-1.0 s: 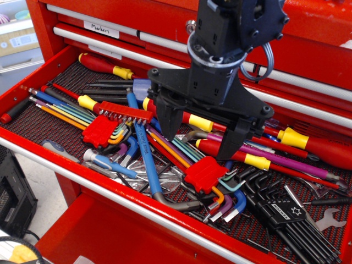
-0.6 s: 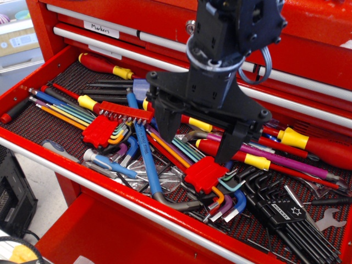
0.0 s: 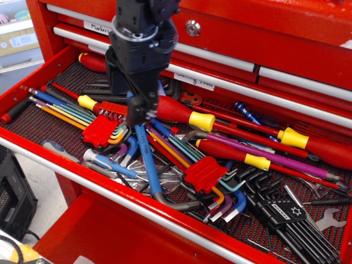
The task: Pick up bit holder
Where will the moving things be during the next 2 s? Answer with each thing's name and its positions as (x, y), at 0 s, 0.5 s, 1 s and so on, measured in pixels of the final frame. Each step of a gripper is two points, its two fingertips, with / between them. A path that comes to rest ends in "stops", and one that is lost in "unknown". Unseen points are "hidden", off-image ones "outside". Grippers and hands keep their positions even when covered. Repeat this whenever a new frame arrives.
black gripper: (119, 100)/(133, 126) (132, 105)/(130, 127) (137, 107)/(134, 128) (135, 110)/(135, 125) (133, 109)/(135, 121)

